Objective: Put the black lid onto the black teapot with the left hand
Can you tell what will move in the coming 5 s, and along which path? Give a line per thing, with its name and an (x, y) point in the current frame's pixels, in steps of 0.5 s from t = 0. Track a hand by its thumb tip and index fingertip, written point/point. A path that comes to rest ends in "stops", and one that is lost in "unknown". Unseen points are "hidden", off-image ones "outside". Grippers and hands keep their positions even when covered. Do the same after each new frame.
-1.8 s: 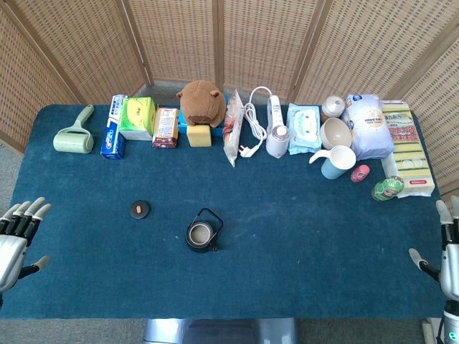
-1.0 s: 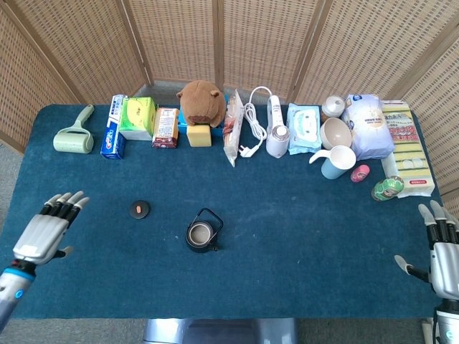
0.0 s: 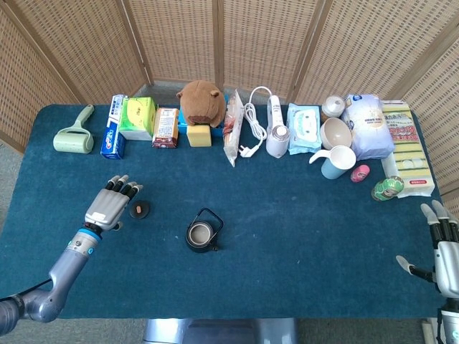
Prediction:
black round lid: (140, 209) (140, 209) (140, 209) (140, 209) (140, 209) (140, 209) (140, 209) (139, 208) (149, 209) (165, 218) (184, 231)
left robot hand: (120, 224)/(142, 187) (126, 224)/(145, 191) (131, 224)/(148, 193) (133, 220)/(148, 194) (134, 217)/(148, 195) (136, 214)/(148, 198) (137, 212)/(148, 199) (137, 211)/(148, 198) (148, 212)/(158, 198) (164, 219)/(175, 206) (182, 232)/(194, 221)

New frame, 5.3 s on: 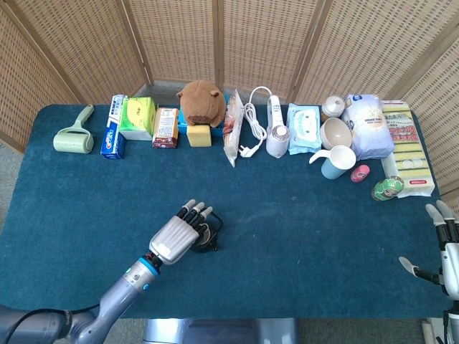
black round lid: (194, 236) (199, 232) (202, 232) (202, 232) (201, 232) (201, 232) hidden hidden hidden hidden hidden
left robot hand: (192, 238)/(204, 228) (197, 234)/(209, 223) (201, 234)/(213, 223) (200, 235)/(215, 219) (200, 236)/(221, 213) (201, 238)/(227, 211) (203, 239)/(230, 211) (206, 239)/(234, 211) (207, 236)/(236, 207) (211, 236)/(238, 207) (207, 233)/(235, 204)

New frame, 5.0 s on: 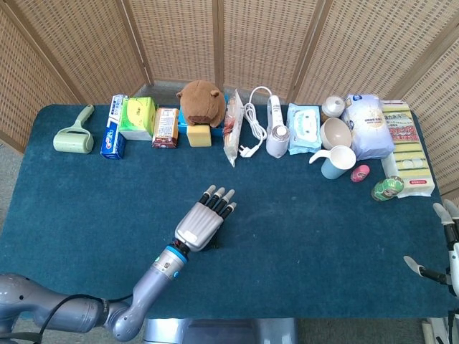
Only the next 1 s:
left robot hand: (207, 233)/(235, 204) (174, 222)/(202, 173) (87, 211)/(90, 156)

